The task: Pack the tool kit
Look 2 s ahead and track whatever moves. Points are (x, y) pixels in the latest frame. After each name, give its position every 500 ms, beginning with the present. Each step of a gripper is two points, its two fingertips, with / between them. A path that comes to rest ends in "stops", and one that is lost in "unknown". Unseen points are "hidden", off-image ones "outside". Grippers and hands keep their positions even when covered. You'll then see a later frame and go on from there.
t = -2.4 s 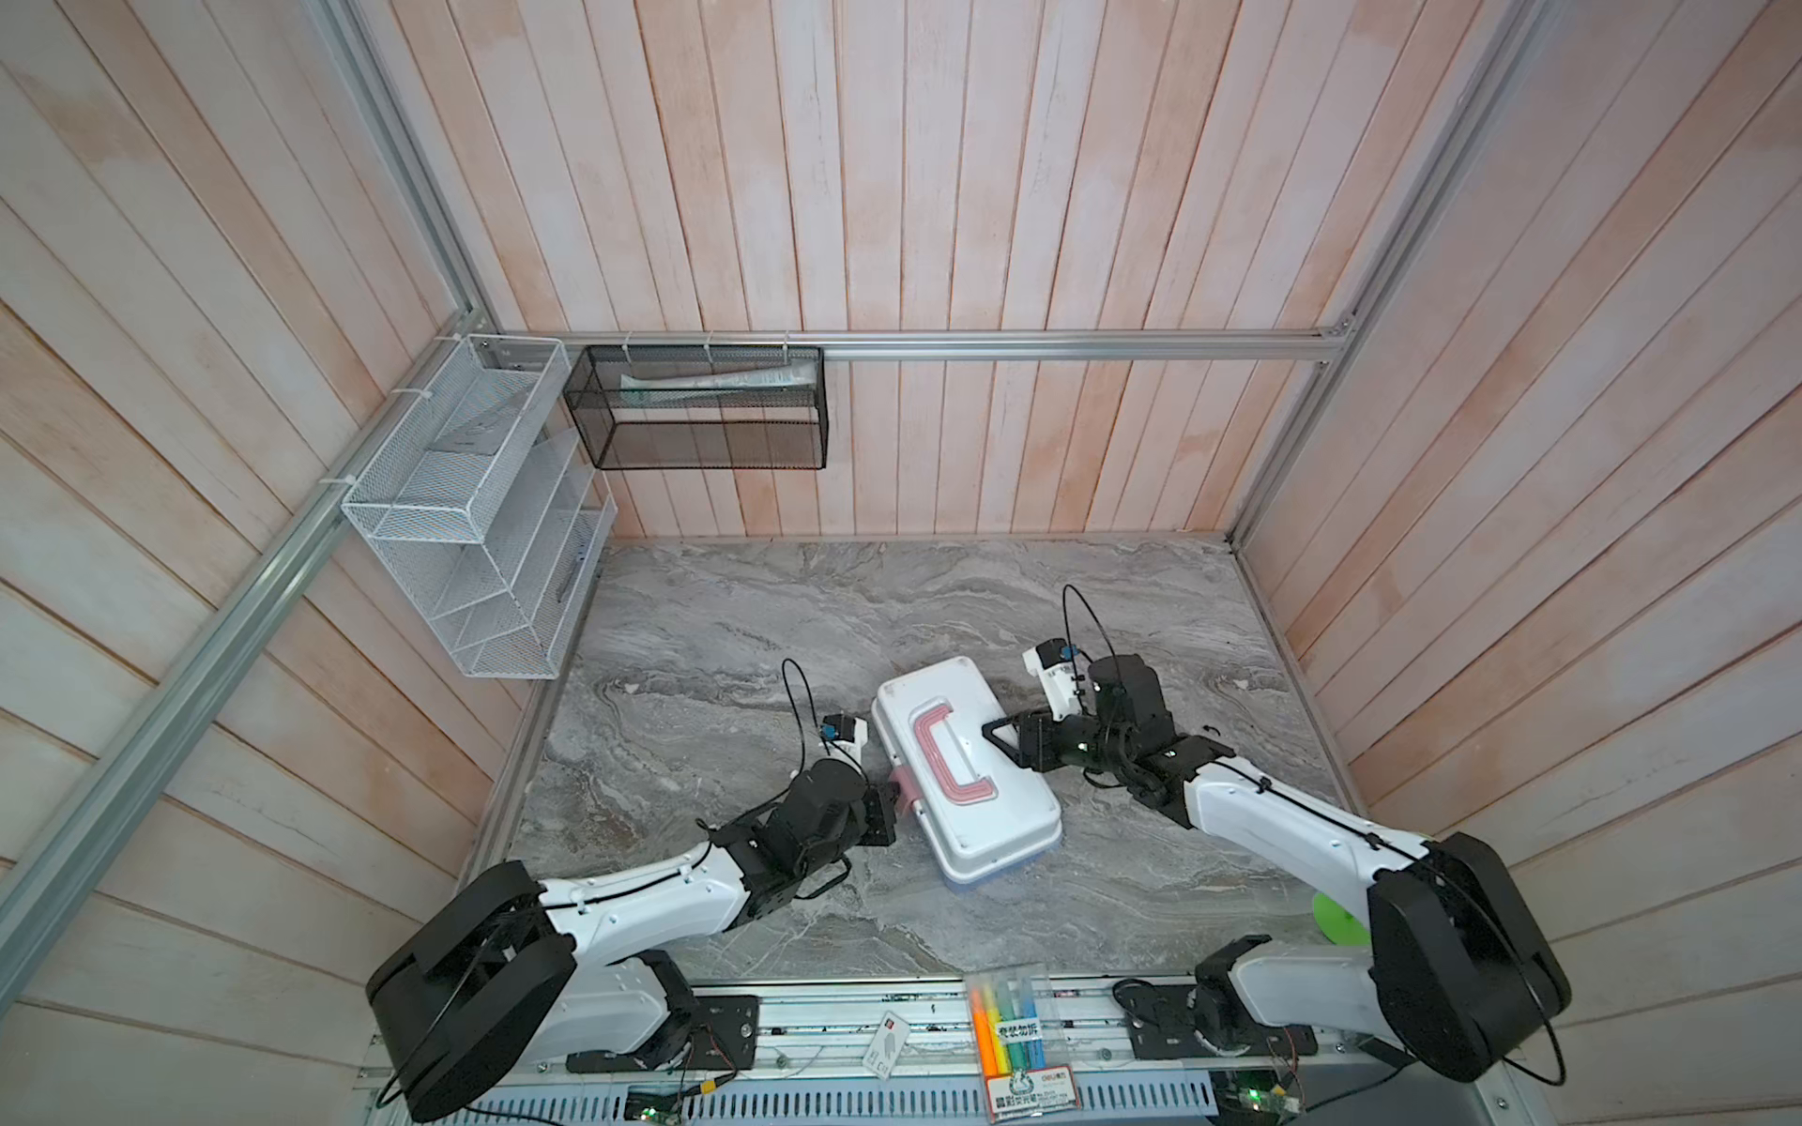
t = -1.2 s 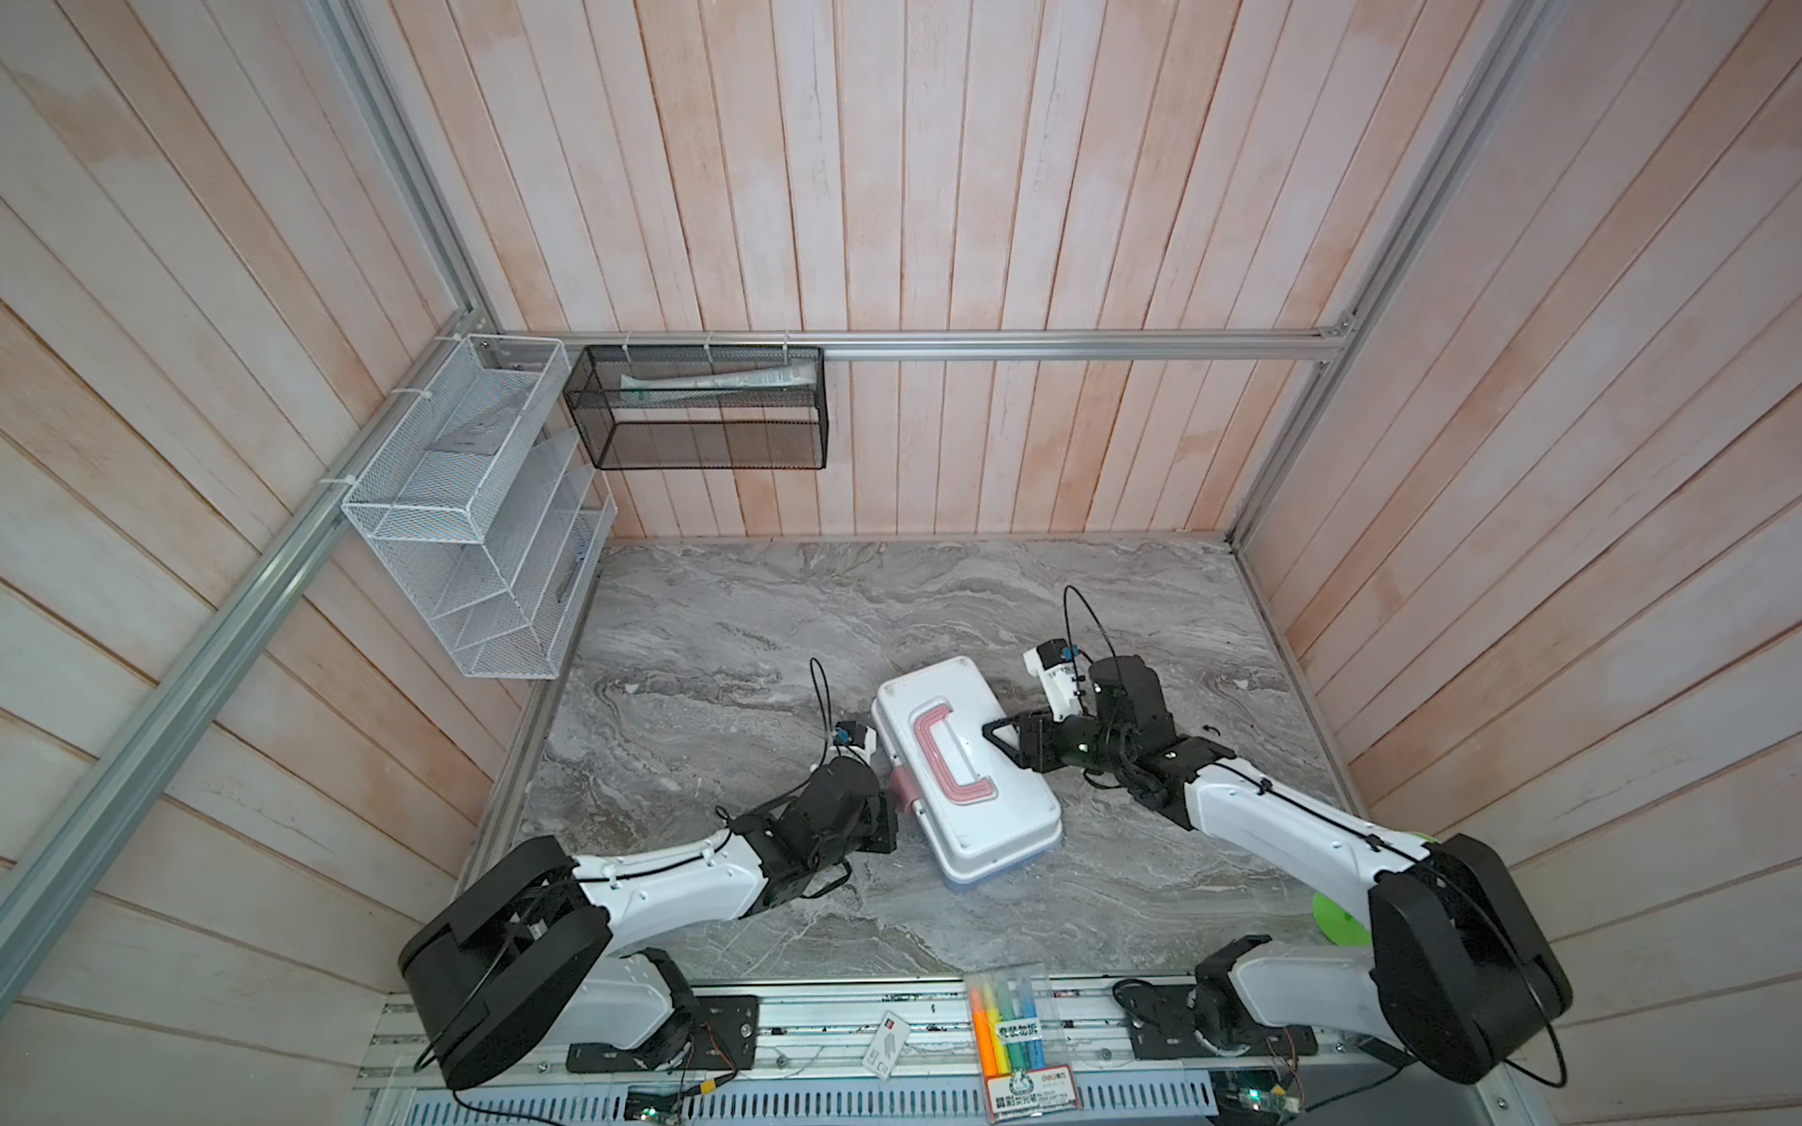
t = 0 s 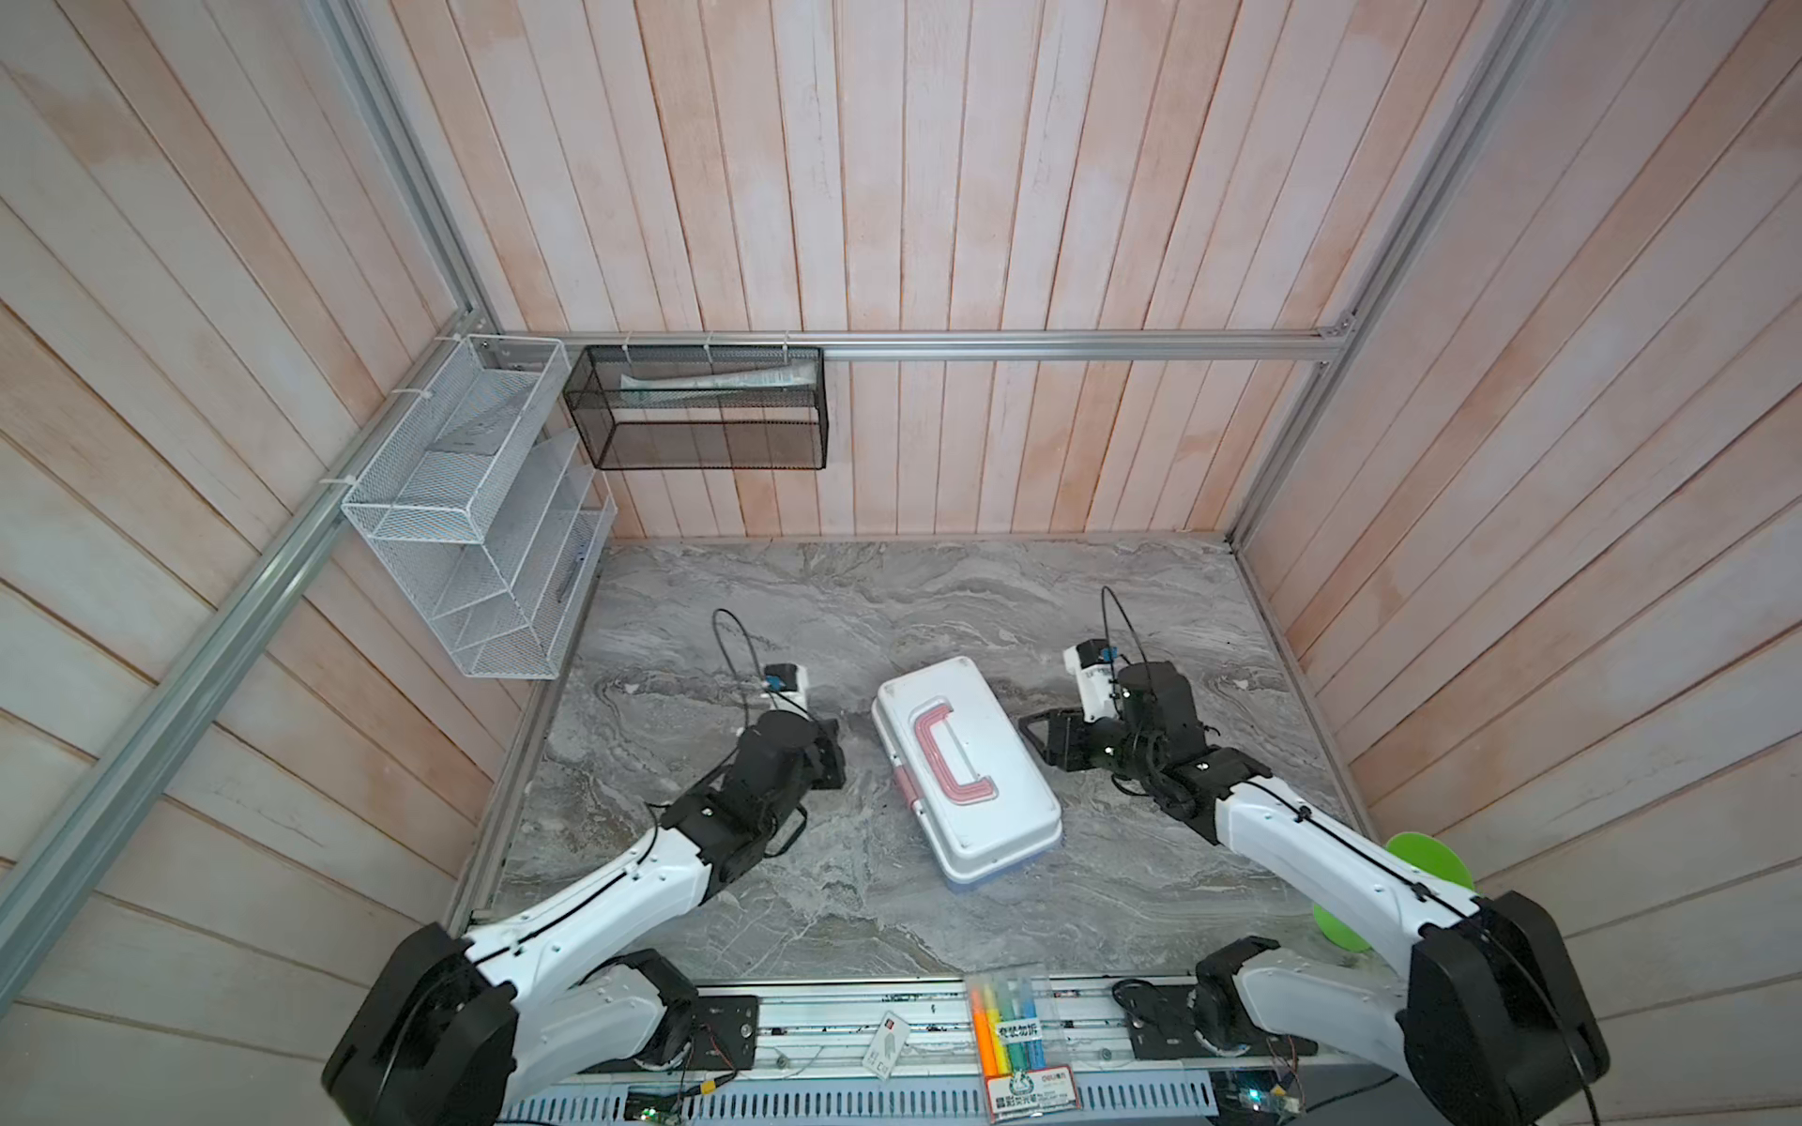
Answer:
robot's left gripper: (829, 728)/(840, 728) (599, 735)/(670, 702) (650, 704)/(719, 692) (648, 686)/(717, 676) unknown
robot's right gripper: (1019, 723)/(1046, 721) (1181, 724)/(1229, 738) (1180, 694)/(1241, 711) (1157, 676)/(1225, 687) unknown

